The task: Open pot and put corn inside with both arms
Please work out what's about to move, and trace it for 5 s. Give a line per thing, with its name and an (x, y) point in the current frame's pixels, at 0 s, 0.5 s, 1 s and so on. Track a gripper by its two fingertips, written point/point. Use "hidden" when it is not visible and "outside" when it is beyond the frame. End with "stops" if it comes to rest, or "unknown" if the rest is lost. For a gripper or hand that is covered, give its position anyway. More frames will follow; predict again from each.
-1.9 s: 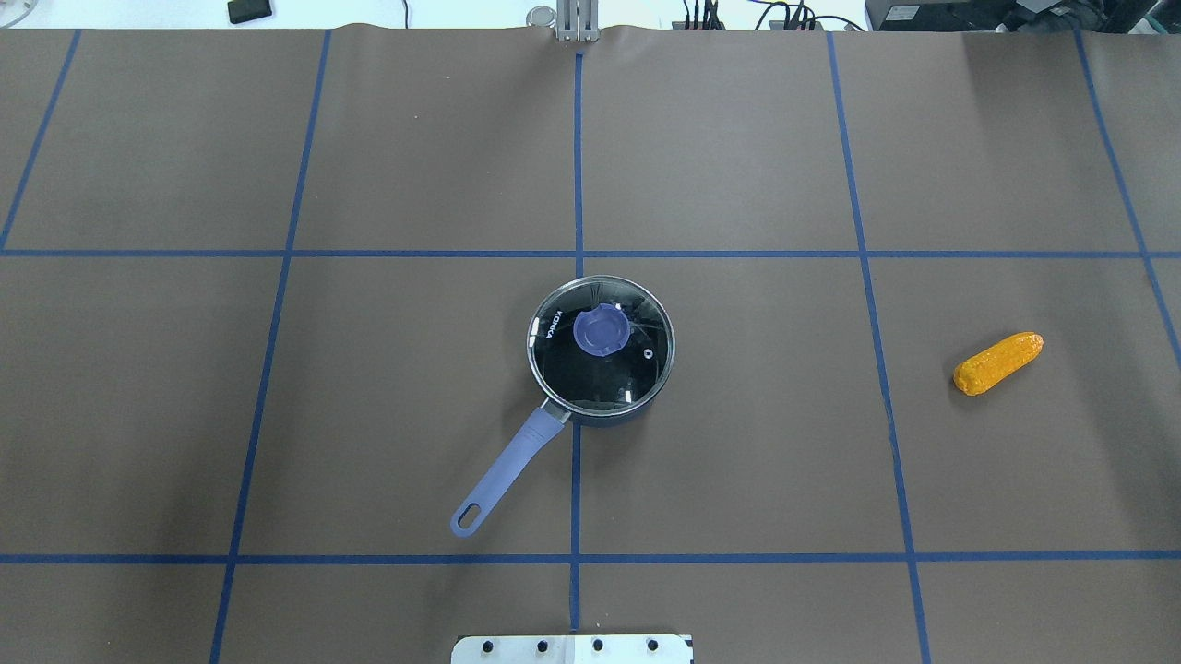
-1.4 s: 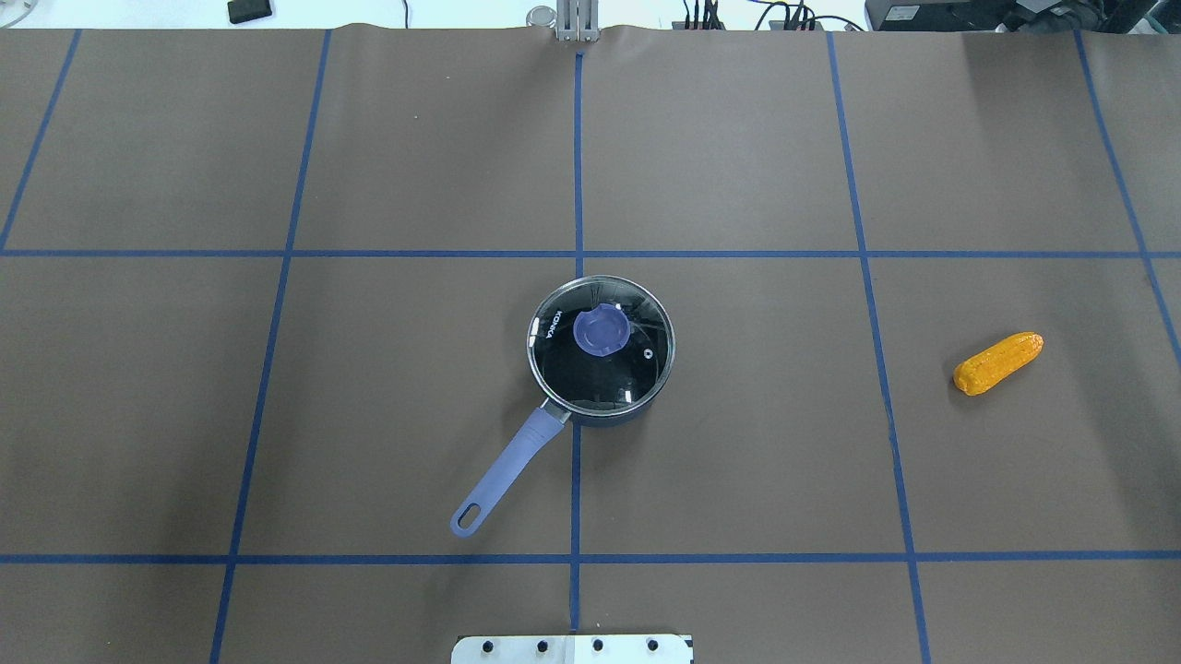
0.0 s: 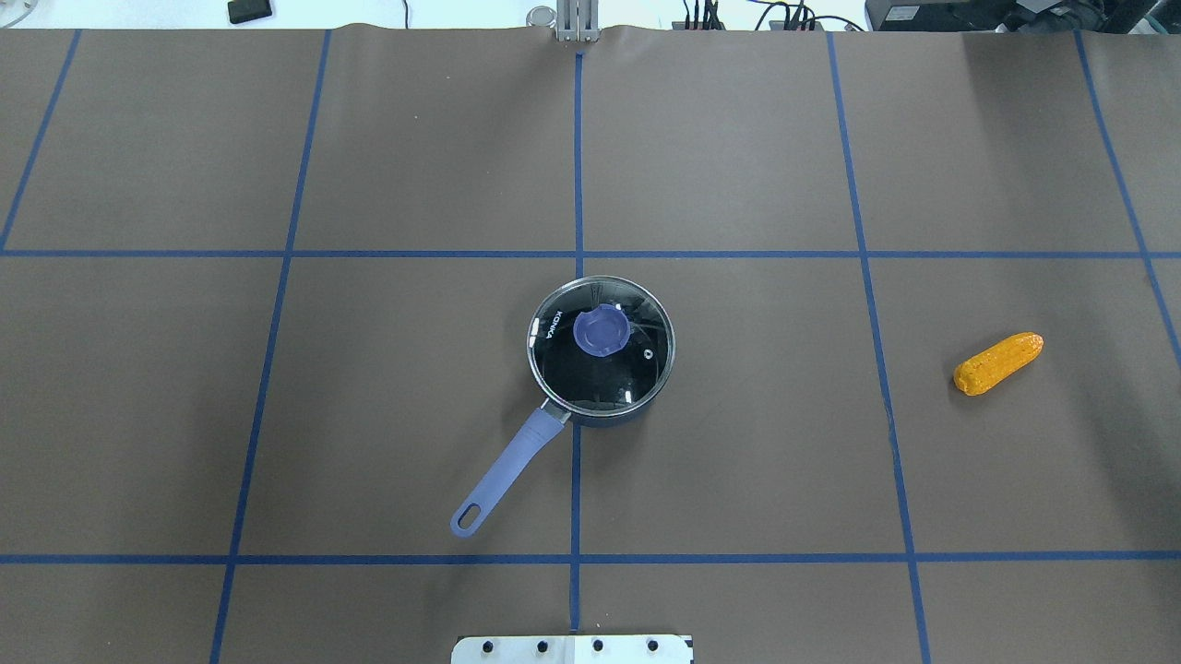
glass lid with blue knob: (602, 345) (602, 345) (602, 345) (602, 345) (602, 345) (602, 345) (600, 345) (597, 346) (588, 341) (496, 316) (298, 283)
robot's left gripper: outside outside/(2, 167) (165, 199)/(237, 201) (376, 276)/(457, 272) (530, 333)/(612, 325) (563, 333)/(641, 327) (567, 332)/(643, 327) (565, 334)/(627, 330) (577, 330)/(632, 325) (462, 297)/(521, 303) (260, 245)/(312, 265)
robot's right gripper: outside (1166, 200)/outside (1161, 203)/outside (1160, 207)/outside (1158, 209)/outside (1156, 211)/outside (1155, 212)/outside stops

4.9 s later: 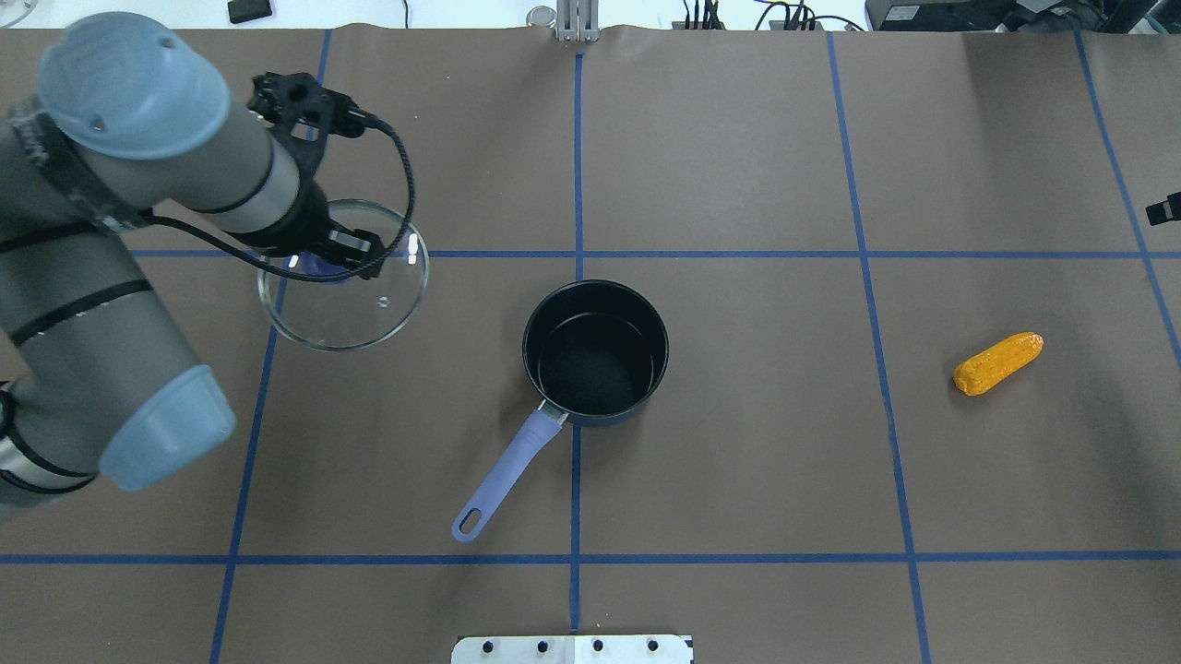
glass lid with blue knob: (343, 277) (174, 301) (104, 356) (77, 388) (84, 396) (89, 400) stops
robot's left gripper: (314, 253)/(368, 271) (144, 271)/(188, 297) (59, 344)/(96, 372) (48, 367)/(81, 395) (55, 374)/(86, 402) (52, 368)/(93, 406) (2, 326)/(54, 359) outside outside outside outside
robot's right gripper: (1148, 214)/outside (1146, 217)/outside (1144, 217)/outside (1144, 217)/outside (1144, 217)/outside (1144, 217)/outside (1144, 217)/outside (1143, 215)/outside (1106, 210)/(1173, 200) (1047, 263)/(1121, 269) (1015, 291)/(1085, 317)

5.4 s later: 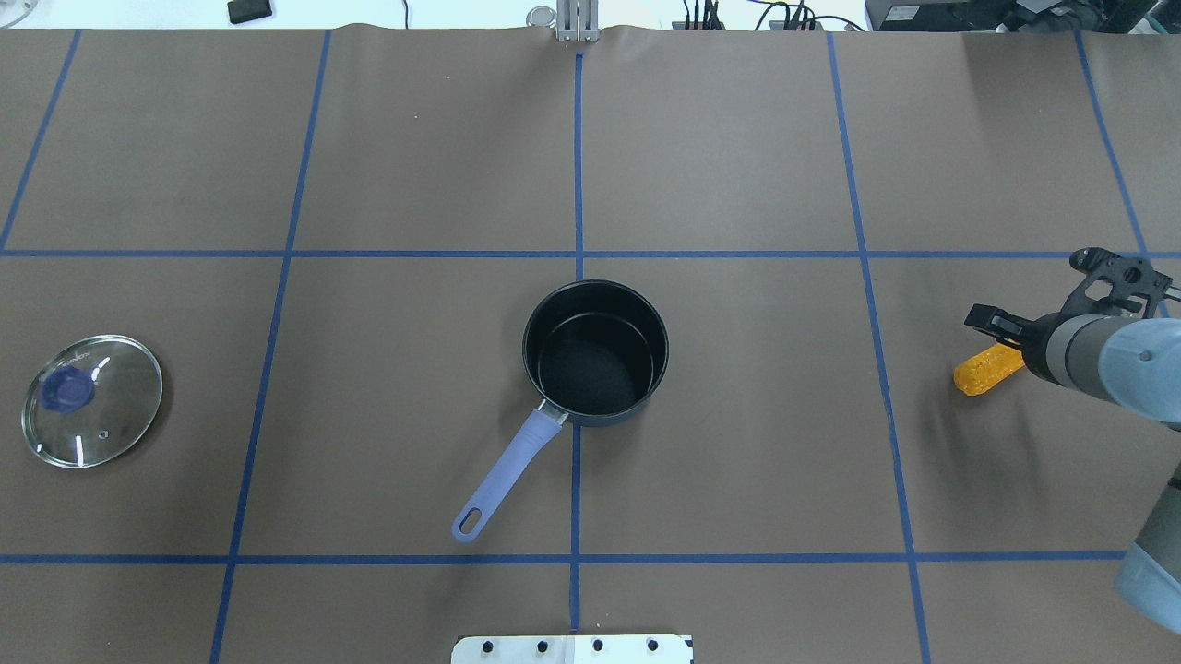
yellow corn cob: (998, 363) (998, 363) (993, 356) (933, 339) (833, 318) (734, 298) (652, 315) (581, 358) stops
robot's right gripper: (978, 321)/(1044, 350) (974, 337)/(1034, 365) (973, 343)/(1003, 355) (966, 314)/(998, 320) (880, 266)/(911, 264) (721, 264)/(753, 259) (595, 304)/(628, 303) (554, 321)/(606, 322) (596, 236)/(670, 240) (801, 110)/(872, 103) (1031, 89)/(1098, 74)

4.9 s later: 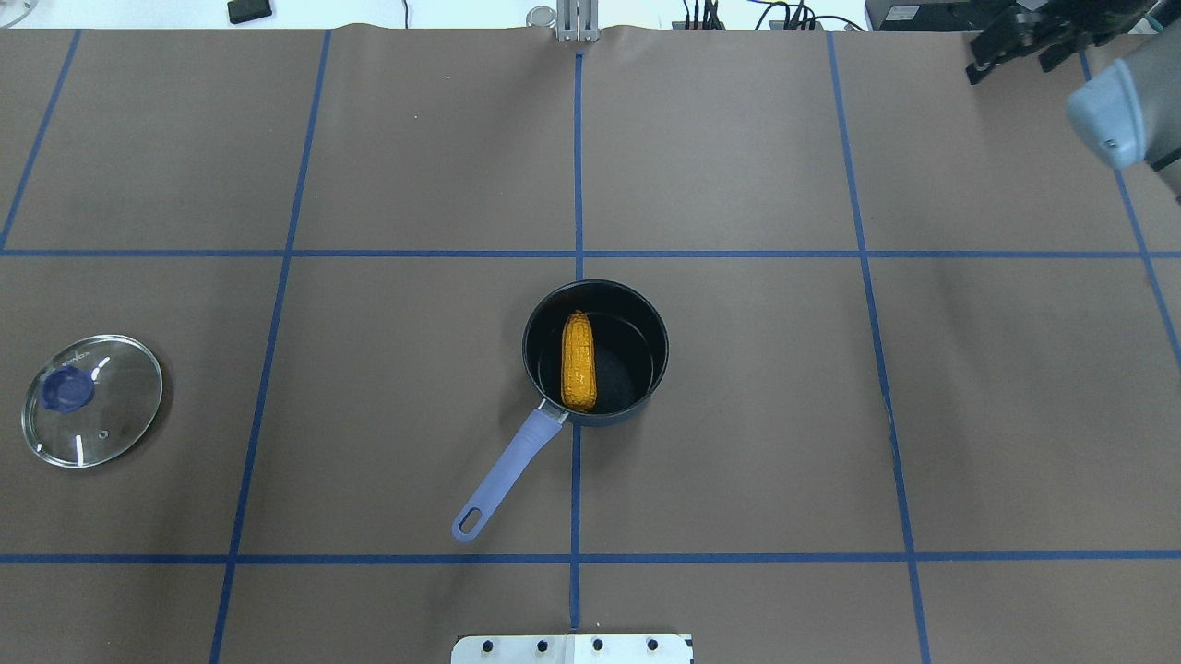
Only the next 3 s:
robot's right gripper: (972, 80)/(1040, 67) outside outside outside stops

